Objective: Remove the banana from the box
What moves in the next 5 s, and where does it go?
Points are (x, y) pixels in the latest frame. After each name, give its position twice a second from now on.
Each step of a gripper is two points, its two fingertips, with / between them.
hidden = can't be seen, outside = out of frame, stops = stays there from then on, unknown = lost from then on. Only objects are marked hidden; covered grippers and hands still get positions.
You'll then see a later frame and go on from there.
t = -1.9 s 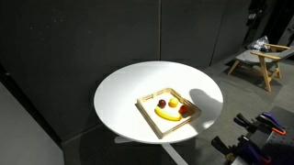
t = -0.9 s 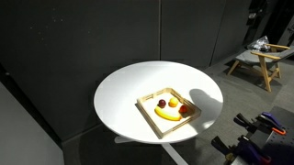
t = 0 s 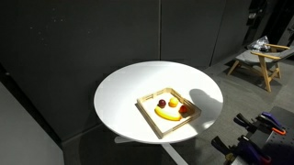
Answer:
gripper: (255, 30)/(250, 27) (255, 30)/(250, 27) (251, 31)/(247, 28) (244, 31)/(240, 31) (233, 36)/(228, 38) (219, 42)/(215, 46) (210, 50)/(205, 56) (204, 60)/(200, 67) (200, 71)/(195, 79) (196, 81)/(191, 90) (196, 83)/(190, 93)

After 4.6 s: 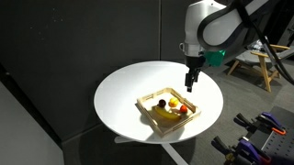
gripper: (196, 82)/(190, 91) (196, 83)/(190, 93) (196, 84)/(190, 93) (190, 88)/(185, 98) (183, 94)/(179, 105) (181, 99)/(175, 109) (177, 100)/(170, 110) (175, 103)/(168, 112) (174, 104)/(167, 114) (173, 107)/(166, 116) (174, 109)/(167, 118)

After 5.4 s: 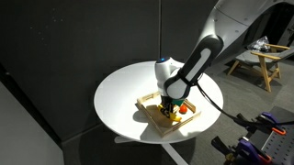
yellow banana: (169, 114) (169, 114) (168, 110) (171, 103) (176, 96) (185, 89) (192, 83) (199, 78) (205, 79) (205, 83) (203, 87)
gripper: (172, 112)/(169, 117) (172, 112)/(169, 117) (171, 108)/(168, 113) (173, 102)/(171, 106) (180, 95)/(177, 99) (188, 88)/(186, 91) (196, 80)/(193, 84) (202, 77)/(200, 80) (208, 78)/(205, 80) (208, 82)/(205, 85) (206, 87)/(204, 89)

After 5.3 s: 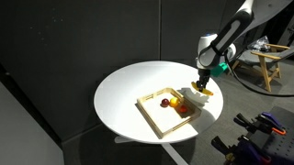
yellow banana: (202, 90) (199, 92) (197, 94) stops
gripper: (204, 89)/(201, 91) (201, 91)/(199, 93) (200, 92)/(198, 95) (201, 90)/(195, 96) (201, 90)/(194, 96) (201, 87)/(195, 94) (200, 84)/(194, 91) (198, 84)/(192, 92) (196, 82)/(189, 90) (200, 78)/(192, 86) (210, 78)/(201, 85)

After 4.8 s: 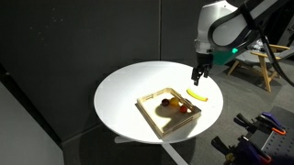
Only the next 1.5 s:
gripper: (206, 78)/(197, 85) (215, 78)/(206, 86) (220, 77)/(211, 85) (221, 77)/(213, 85)

